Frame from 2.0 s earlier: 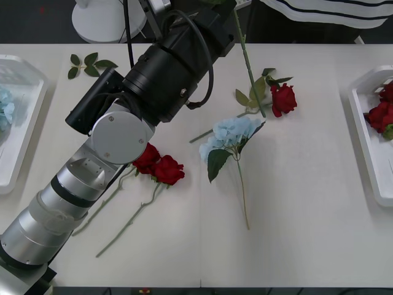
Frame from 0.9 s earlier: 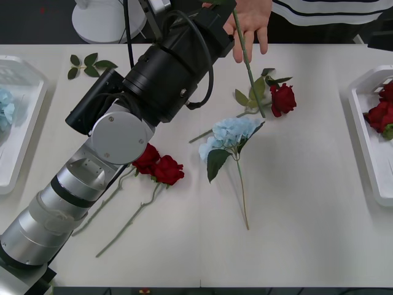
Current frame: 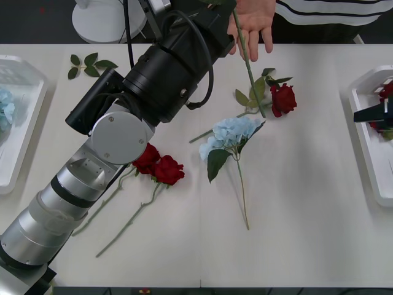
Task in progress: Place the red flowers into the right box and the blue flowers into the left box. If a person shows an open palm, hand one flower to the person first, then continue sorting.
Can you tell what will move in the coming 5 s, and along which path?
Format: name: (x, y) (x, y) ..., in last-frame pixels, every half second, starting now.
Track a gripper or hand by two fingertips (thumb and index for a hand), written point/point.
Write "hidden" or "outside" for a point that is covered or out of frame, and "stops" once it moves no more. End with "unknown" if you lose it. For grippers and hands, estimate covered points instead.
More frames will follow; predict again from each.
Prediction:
right gripper: (354, 117)/(377, 127) (317, 120)/(335, 147) (283, 111)/(299, 140) (262, 103)/(278, 132) (255, 102)/(268, 129) (246, 103)/(259, 128) (246, 105)/(256, 123) (252, 111)/(260, 120) (260, 114)/(273, 124) (263, 113)/(283, 125) (250, 95)/(276, 119)

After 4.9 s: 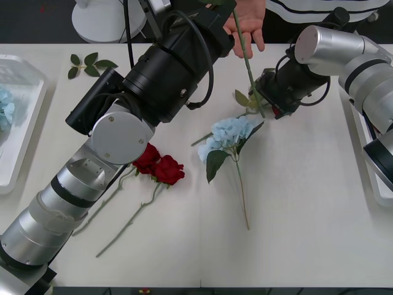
right gripper: (249, 94)/(276, 118) (253, 98)/(277, 121) (247, 101)/(270, 124) (249, 104)/(269, 124) (255, 105)/(271, 121) (263, 107)/(274, 119) (271, 108)/(276, 116) (262, 102)/(278, 116) (249, 95)/(279, 116) (238, 95)/(263, 120) (238, 104)/(261, 127)

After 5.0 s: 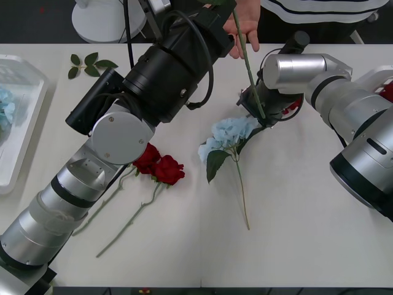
red rose with leaves: (260, 109) (260, 109) (260, 110) (260, 113) (261, 116) hidden (298, 97) (325, 58) (357, 7) hidden hidden
blue hydrangea: (232, 157) (232, 157) (231, 158) (233, 161) (251, 167) (292, 172) (335, 176) stops
right gripper: (238, 104)/(261, 127) (237, 108)/(260, 132) (237, 111)/(260, 134) (245, 118)/(256, 128) (259, 121)/(264, 124) (278, 120)/(284, 121) (297, 111)/(303, 112) (313, 82)/(317, 84) outside outside outside
human hand: (202, 7)/(222, 55) (193, 9)/(228, 55) (193, 10)/(231, 55) (194, 9)/(233, 54) (195, 8)/(234, 52) (198, 8)/(233, 52) (206, 7)/(226, 53) (207, 7)/(227, 54) (209, 6)/(231, 53) (273, 1)/(298, 18) outside

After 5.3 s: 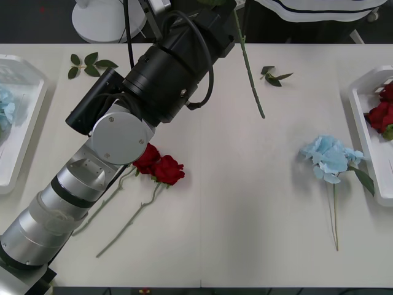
right gripper: outside outside outside (285, 18)/(284, 9) (305, 93)/(308, 90) (321, 98)/(325, 82) (293, 101)/(300, 86) (265, 103)/(274, 91) (243, 105)/(252, 95) (243, 103)/(244, 100) (243, 103)/(244, 100)

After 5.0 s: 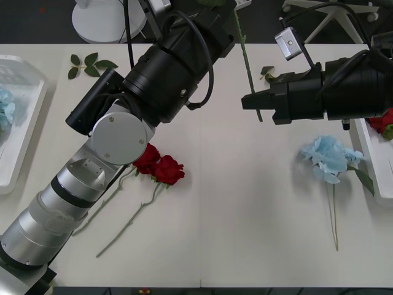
long-stemmed red rose: (240, 37) (243, 37) (248, 40) hidden hidden hidden hidden hidden hidden hidden hidden
left gripper: (234, 2)/(230, 4) (241, 1)/(223, 1) (247, 1)/(216, 1) (206, 34)/(179, 33) (134, 89)/(121, 87) (81, 144)/(80, 142) (104, 175)/(102, 173) (123, 184)/(119, 180) (134, 189)/(125, 177) (133, 182)/(123, 170) (128, 174)/(123, 169)
right gripper: (243, 103)/(244, 100) (242, 103)/(244, 100) (248, 106)/(250, 103) outside outside outside outside outside outside outside (351, 132)/(352, 130)

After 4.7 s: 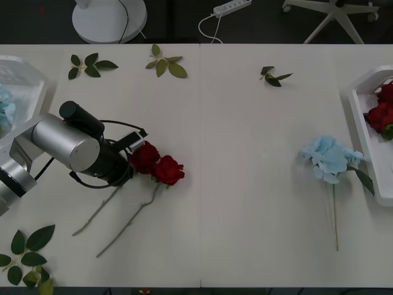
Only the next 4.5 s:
red rose with bare stem: (123, 180) (122, 179) (115, 137) (129, 68) (181, 42) (242, 52) (249, 55) stops
left gripper: (131, 176)/(122, 167) (127, 173)/(123, 170) (119, 132)/(116, 129) (132, 63)/(129, 59) (184, 33)/(181, 31) (245, 46)/(242, 44) (253, 48)/(250, 46) stops
right gripper: outside (351, 132)/(352, 130) (317, 165)/(319, 163) (308, 182)/(309, 180) (307, 189)/(309, 187) (304, 186)/(306, 184) (310, 181)/(312, 178) (328, 164)/(334, 153) (319, 152)/(332, 132) (278, 151)/(293, 133)

